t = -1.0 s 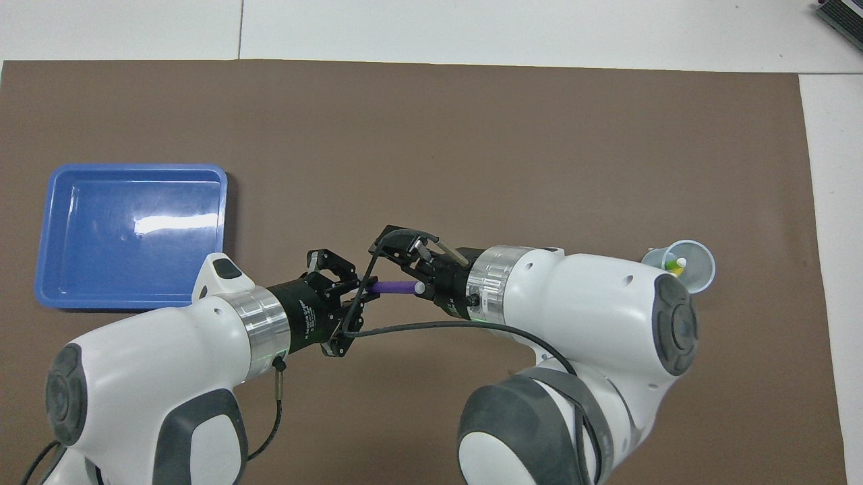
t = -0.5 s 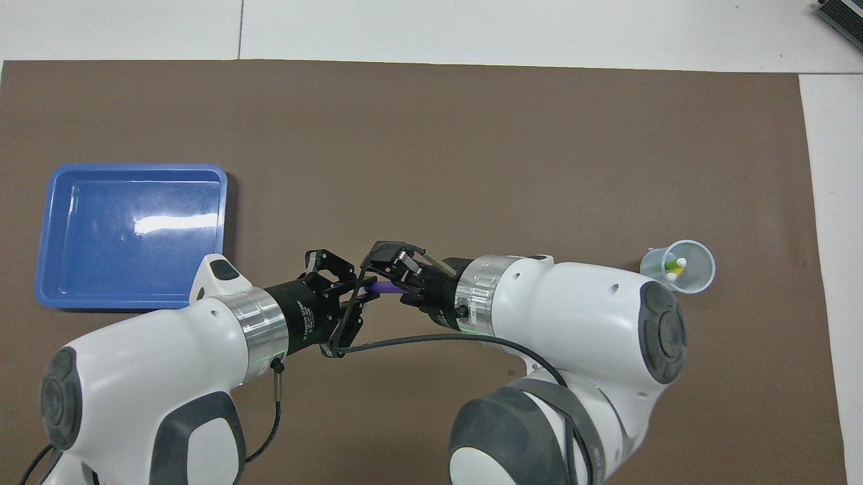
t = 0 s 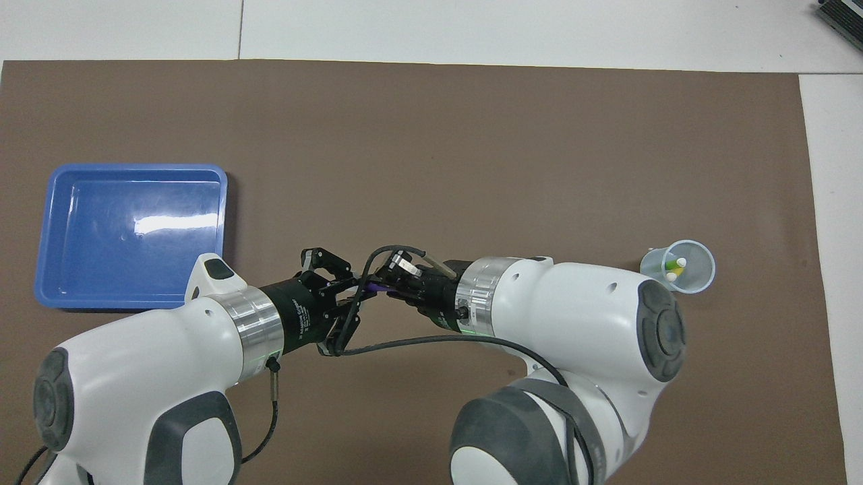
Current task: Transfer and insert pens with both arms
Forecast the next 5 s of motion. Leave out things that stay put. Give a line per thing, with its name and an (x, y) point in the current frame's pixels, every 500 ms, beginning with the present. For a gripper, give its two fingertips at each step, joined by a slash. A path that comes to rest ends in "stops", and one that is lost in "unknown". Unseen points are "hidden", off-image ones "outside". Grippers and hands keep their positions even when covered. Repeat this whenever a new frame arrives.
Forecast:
purple pen: (387, 287) (390, 287) (410, 288) (470, 286) hidden hidden hidden hidden (690, 273) stops
robot's left gripper: (369, 277)/(371, 288) (368, 277)/(370, 288) (364, 262)/(371, 306) (336, 252)/(336, 314) (250, 274)/(226, 327) (179, 305)/(130, 333) (139, 306)/(79, 322) (131, 285)/(68, 297) (145, 285)/(81, 294) (106, 253)/(33, 261) (113, 235)/(42, 242)
robot's right gripper: (392, 289)/(378, 277) (389, 287)/(381, 280) (395, 287)/(386, 280) (472, 290)/(462, 288) (561, 276)/(550, 277) (668, 253)/(657, 257) (706, 239)/(697, 245) (702, 250)/(694, 256) (699, 262)/(690, 267) (712, 257)/(686, 272) (724, 246)/(690, 265)

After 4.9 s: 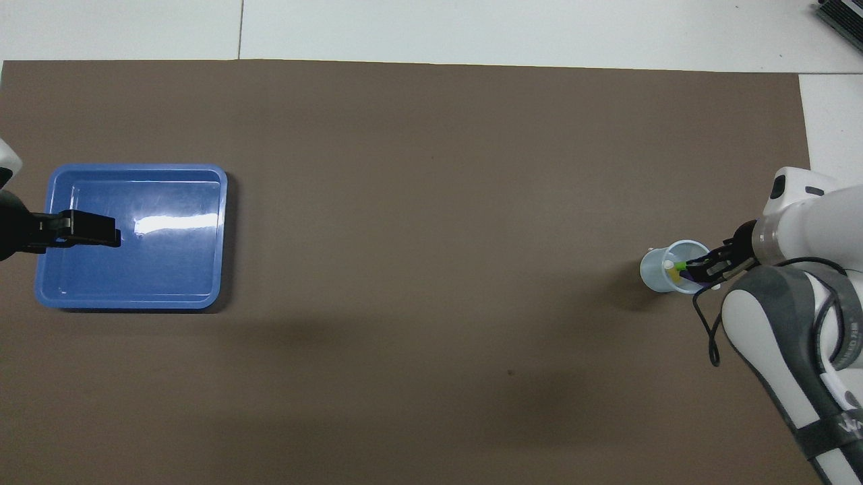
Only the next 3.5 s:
robot's left gripper: (113, 237)/(42, 244) (97, 228)/(22, 234) (101, 233)/(27, 240) stops
robot's right gripper: (724, 247)/(691, 267) (734, 244)/(694, 266) (745, 249)/(697, 270) (745, 239)/(686, 264) (740, 224)/(682, 248) (740, 226)/(680, 245) (750, 224)/(688, 239) (769, 218)/(704, 233)

